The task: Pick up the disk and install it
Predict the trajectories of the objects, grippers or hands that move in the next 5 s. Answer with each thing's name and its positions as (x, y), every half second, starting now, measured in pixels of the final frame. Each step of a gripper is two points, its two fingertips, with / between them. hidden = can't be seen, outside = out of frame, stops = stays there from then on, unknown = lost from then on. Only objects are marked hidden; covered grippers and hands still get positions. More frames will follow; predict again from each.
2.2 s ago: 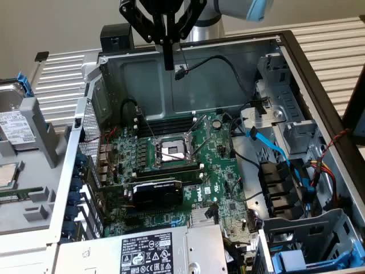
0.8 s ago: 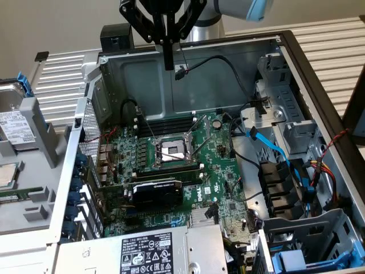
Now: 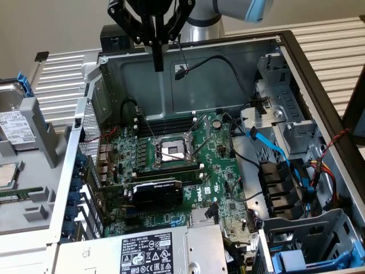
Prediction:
black two-finger gripper: (157, 71)/(161, 70) (146, 72)/(150, 72) (135, 74)/(139, 73) (121, 75)/(125, 75) (106, 77)/(110, 76) (92, 79)/(96, 78) (78, 80)/(83, 80) (65, 82)/(70, 82) (52, 84)/(56, 84) (38, 86)/(43, 85) (28, 87)/(32, 86)

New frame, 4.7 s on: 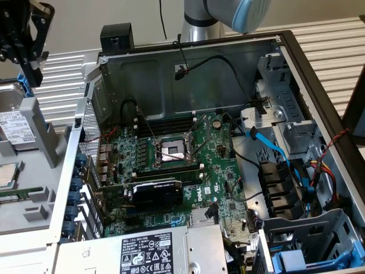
black two-finger gripper: (33, 87)/(38, 86) (24, 87)/(28, 87) (15, 88)/(19, 87) (6, 88)/(10, 88) (1, 86)/(5, 86) (2, 82)/(7, 81) (1, 76)/(3, 76) (0, 73)/(1, 73) outside outside outside

